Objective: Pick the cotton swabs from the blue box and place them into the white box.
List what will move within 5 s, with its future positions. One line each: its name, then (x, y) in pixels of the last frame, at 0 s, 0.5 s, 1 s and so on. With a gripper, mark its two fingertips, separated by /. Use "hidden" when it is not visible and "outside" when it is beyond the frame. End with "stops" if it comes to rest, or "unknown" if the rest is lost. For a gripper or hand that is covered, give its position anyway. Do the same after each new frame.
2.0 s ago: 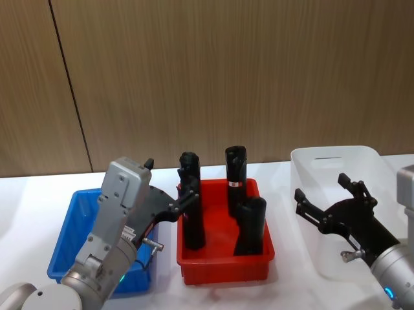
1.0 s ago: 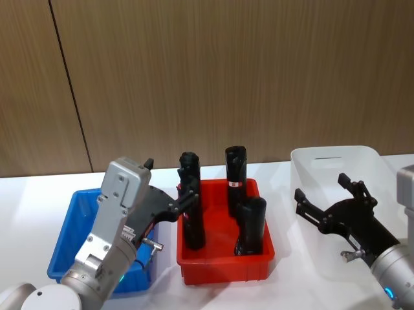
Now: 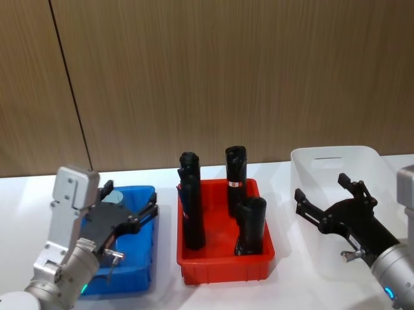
cotton swab jar with blue lid: hidden (103, 248) (103, 248) (103, 248) (103, 248) (103, 248) (103, 248) (104, 247) (110, 229) (118, 212) (139, 206)
robot's left gripper: (110, 187)/(151, 199) (88, 206)/(129, 213) (80, 223)/(119, 228) (74, 232)/(113, 234) (81, 231)/(118, 235) (83, 233)/(120, 237) (84, 237)/(120, 240) (92, 238)/(116, 241) (93, 224)/(117, 227) (104, 196)/(128, 203) (125, 182)/(146, 193)

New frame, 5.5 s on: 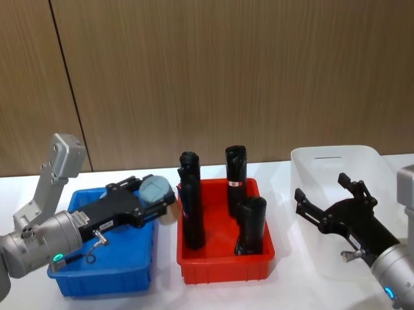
cotton swab jar with blue lid: (159, 200) (177, 210) (179, 211) (176, 209) stops
robot's left gripper: (149, 182)/(168, 197) (173, 191)/(187, 210) (172, 190)/(187, 209) (169, 189)/(185, 208) stops
robot's right gripper: (297, 191)/(339, 176) (297, 191)/(339, 176) (297, 191)/(339, 176) (291, 194)/(331, 176) (273, 209)/(309, 185) (243, 231)/(274, 198) (221, 240)/(248, 204) (207, 237)/(233, 202) (193, 237)/(218, 202) (182, 235)/(207, 201) (173, 232)/(198, 198)

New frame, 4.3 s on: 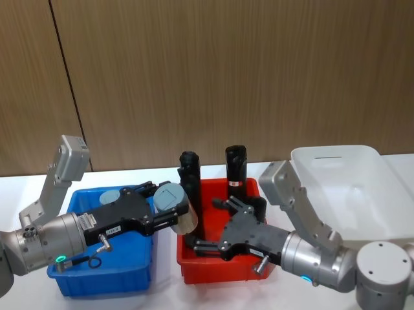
cotton swab jar with blue lid: (175, 209) (175, 209) (176, 208) (176, 207) (177, 206) (179, 206) (220, 177) (262, 148) (313, 130) (338, 138) (341, 212)
robot's right gripper: (187, 236)/(212, 202) (176, 234)/(201, 200) (168, 230)/(194, 197) (167, 225)/(185, 201) (166, 227)/(182, 204) (169, 224)/(185, 201) (197, 201)/(215, 180) (247, 164)/(267, 146) (299, 142)/(322, 127) (326, 150)/(348, 138) (328, 168)/(357, 153)

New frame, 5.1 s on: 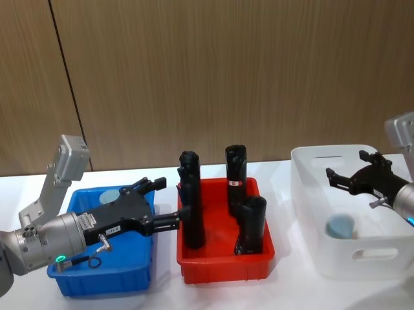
robot's left gripper: (164, 184)/(187, 212) (164, 184)/(189, 211) (165, 182)/(194, 207) (163, 177)/(197, 201) (159, 172)/(196, 195) (152, 166)/(193, 186) stops
robot's right gripper: (328, 170)/(359, 153) (325, 173)/(357, 155) (313, 179)/(348, 162) (303, 185)/(341, 169) (298, 190)/(339, 175) (297, 191)/(339, 176) (297, 191)/(339, 176) (295, 193)/(336, 177) (281, 204)/(318, 186) (265, 212)/(299, 192) (251, 219)/(281, 198)

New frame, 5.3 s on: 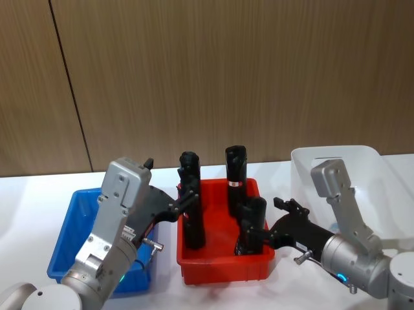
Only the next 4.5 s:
black garbage bag roll: (250, 227) (250, 226) (250, 226) (249, 219) (273, 199) (313, 173) (353, 146) (368, 147) (367, 166) (366, 185)
robot's right gripper: (243, 222)/(274, 200) (233, 221)/(263, 199) (235, 213)/(256, 198) (237, 202)/(252, 192) (254, 165)/(267, 157) (304, 122)/(318, 116) (356, 102)/(371, 98) (371, 120)/(385, 116) (363, 136)/(383, 131) (355, 143)/(391, 133)

